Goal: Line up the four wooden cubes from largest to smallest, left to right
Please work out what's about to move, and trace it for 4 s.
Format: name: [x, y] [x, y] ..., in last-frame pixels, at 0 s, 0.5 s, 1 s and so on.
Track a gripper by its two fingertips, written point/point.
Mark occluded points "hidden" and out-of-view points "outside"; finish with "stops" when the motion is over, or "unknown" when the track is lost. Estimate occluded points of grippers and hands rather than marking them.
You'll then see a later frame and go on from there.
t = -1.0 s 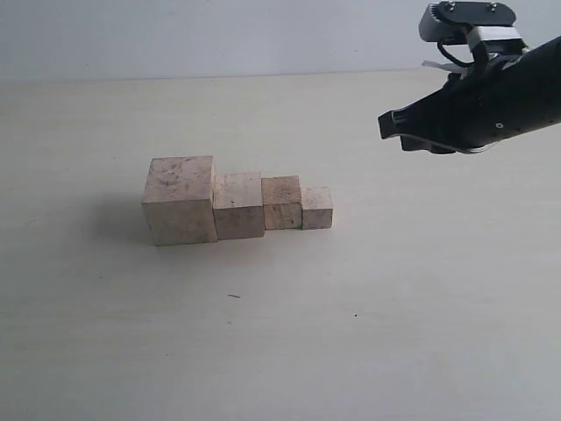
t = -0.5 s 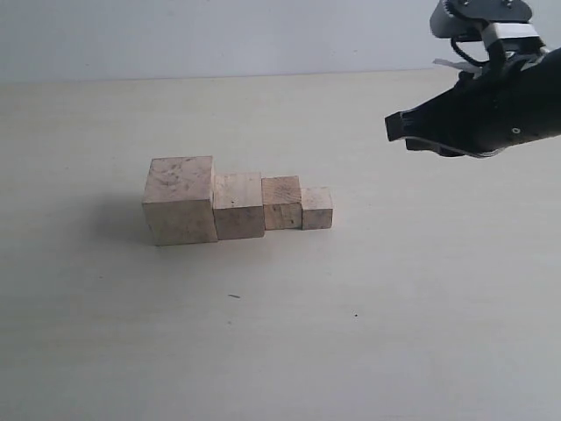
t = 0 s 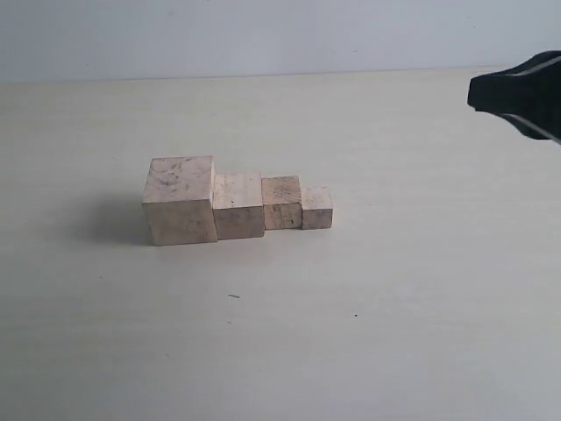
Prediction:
robot's right gripper: [472, 89]/[473, 89] [538, 24]/[539, 24] outside outside outside outside outside stops

